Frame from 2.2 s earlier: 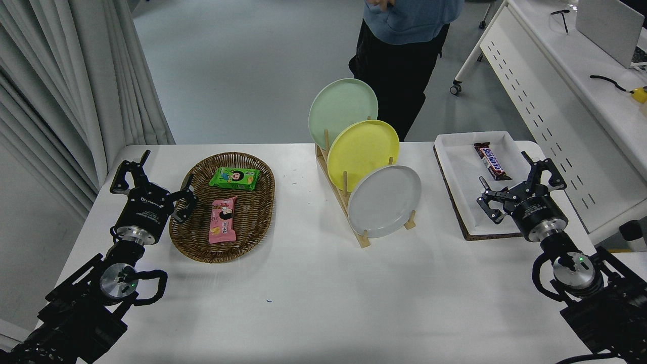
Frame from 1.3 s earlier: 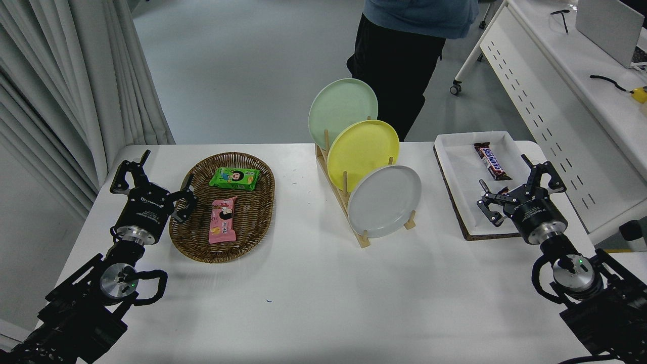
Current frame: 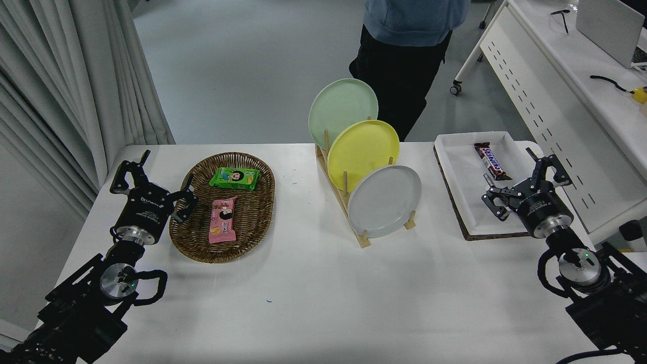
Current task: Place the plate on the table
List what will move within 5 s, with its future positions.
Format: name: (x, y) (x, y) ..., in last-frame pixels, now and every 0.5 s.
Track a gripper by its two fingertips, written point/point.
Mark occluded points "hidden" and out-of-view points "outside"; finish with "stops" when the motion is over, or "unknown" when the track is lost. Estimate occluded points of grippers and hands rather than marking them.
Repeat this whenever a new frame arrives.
robot's right gripper: (531, 152)/(492, 175) (495, 142)/(473, 178) (482, 148)/(478, 188) (486, 133)/(484, 176) (470, 132)/(464, 176) (446, 137)/(449, 179) (416, 134)/(419, 175) (403, 136)/(405, 178) (396, 137)/(397, 179) (393, 142)/(392, 171) (389, 146)/(388, 162)

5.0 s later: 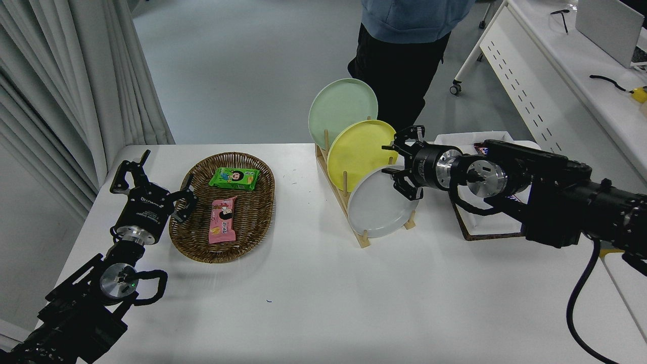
grey plate: (384, 201) (384, 201) (384, 201) (384, 201) (384, 201) (384, 201) (381, 198) (374, 171) (354, 131) (341, 115) (329, 137)
robot's right gripper: (389, 146)/(388, 162) (389, 149)/(388, 166) (393, 157)/(393, 170) (393, 158)/(392, 168) (391, 159)/(390, 165) (390, 160)/(390, 162) (389, 159)/(389, 159) (389, 129)/(389, 129) (367, 76)/(367, 76) (360, 58)/(360, 58) (360, 85)/(360, 85)

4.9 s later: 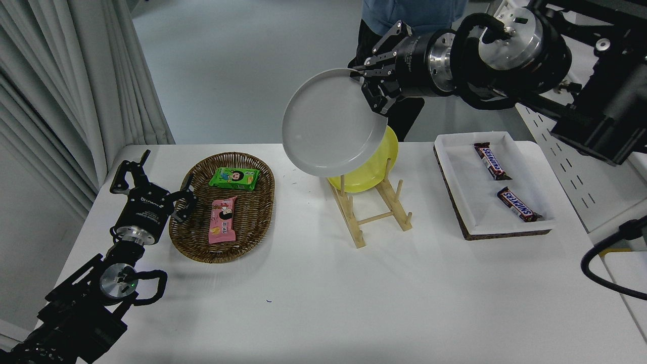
grey plate: (335, 122) (311, 182) (311, 232) (315, 273) (322, 303) (326, 310) stops
robot's right gripper: (361, 72)/(361, 72) (346, 131)/(346, 131) (347, 198)/(347, 198) (355, 252)/(355, 252) (360, 285)/(360, 285) (365, 292)/(365, 292) (365, 292)/(365, 292) (380, 276)/(352, 293) (367, 270)/(340, 290) (347, 229)/(323, 257) (350, 141)/(326, 177)

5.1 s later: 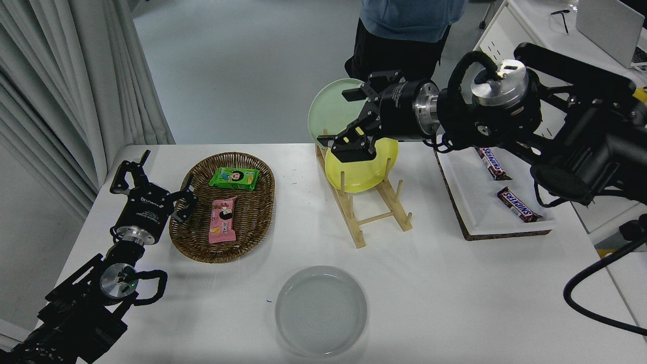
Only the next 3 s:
robot's right gripper: (349, 118)/(325, 156) outside/(351, 33) outside outside/(481, 26) (531, 92)/(491, 119) (499, 130)/(463, 153) (487, 151)/(452, 173)

